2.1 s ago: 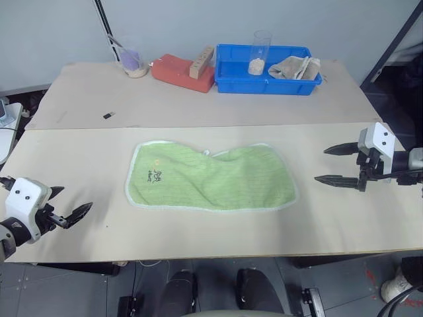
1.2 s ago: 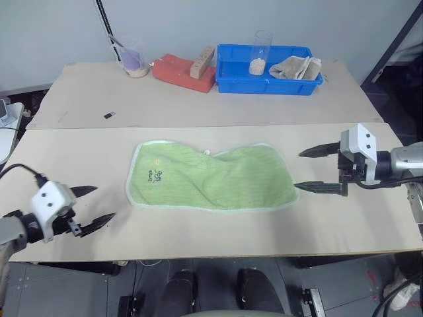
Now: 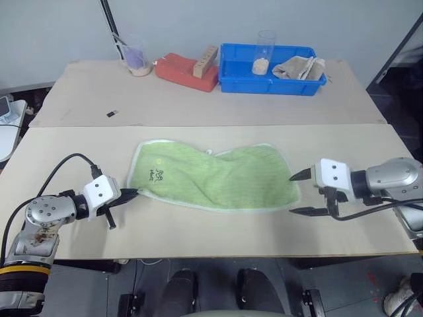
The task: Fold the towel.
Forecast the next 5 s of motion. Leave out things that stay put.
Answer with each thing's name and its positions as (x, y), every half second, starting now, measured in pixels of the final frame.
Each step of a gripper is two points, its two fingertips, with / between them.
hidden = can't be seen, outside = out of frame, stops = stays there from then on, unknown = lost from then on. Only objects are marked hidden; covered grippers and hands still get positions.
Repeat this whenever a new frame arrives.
green towel with white trim: (213, 177) (210, 177) (206, 170) (208, 120) (213, 121) (214, 189) (213, 181) (213, 175) stops
left gripper: (138, 190)/(139, 193) (133, 190)/(134, 193) (131, 178)/(131, 181) (118, 127)/(118, 130) (114, 141)/(114, 143) (125, 206)/(126, 209) (129, 173)/(131, 175) (141, 160)/(143, 167) (160, 161)/(162, 180) (180, 162)/(182, 192) (184, 165)/(187, 200)
right gripper: (289, 180)/(289, 211) (282, 190)/(283, 207) (291, 174)/(291, 178) (313, 114)/(313, 117) (325, 126)/(325, 129) (311, 197)/(309, 200) (298, 168)/(297, 170) (295, 163)/(294, 165) (295, 169)/(294, 171) (294, 175)/(294, 178) (285, 177)/(285, 180)

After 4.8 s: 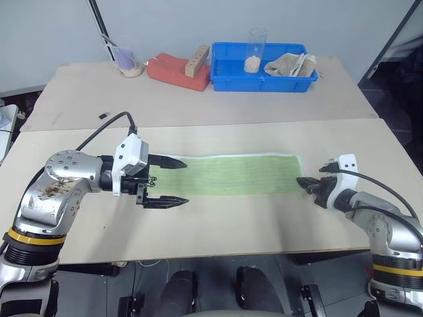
green towel with white trim: (213, 175) (215, 175) (217, 174) (219, 174) (219, 174) (220, 174) (219, 171) (248, 173) (249, 175) (248, 175) (261, 156)
left gripper: (187, 166)/(189, 201) (180, 164)/(185, 199) (174, 163)/(180, 198) (164, 161)/(179, 188) (149, 183)/(172, 183) (170, 183)/(177, 182) (172, 162)/(174, 160) (252, 180)/(255, 181) (249, 164)/(257, 189) (201, 165)/(206, 200) (182, 159)/(189, 195)
right gripper: (297, 178)/(297, 181) (268, 175)/(268, 178) (240, 172)/(239, 174) (233, 166)/(222, 175) (238, 154)/(228, 173) (244, 158)/(239, 181) (257, 157)/(253, 182) (296, 171)/(291, 195) (296, 155)/(284, 175) (278, 161)/(265, 173) (283, 151)/(276, 159)

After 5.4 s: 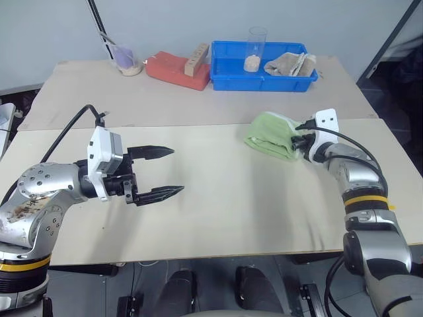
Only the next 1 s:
left gripper: (174, 151)/(184, 188) (125, 156)/(144, 183) (96, 162)/(120, 186)
right gripper: (291, 138)/(291, 145) (308, 136)/(294, 152) (313, 145)/(298, 169)

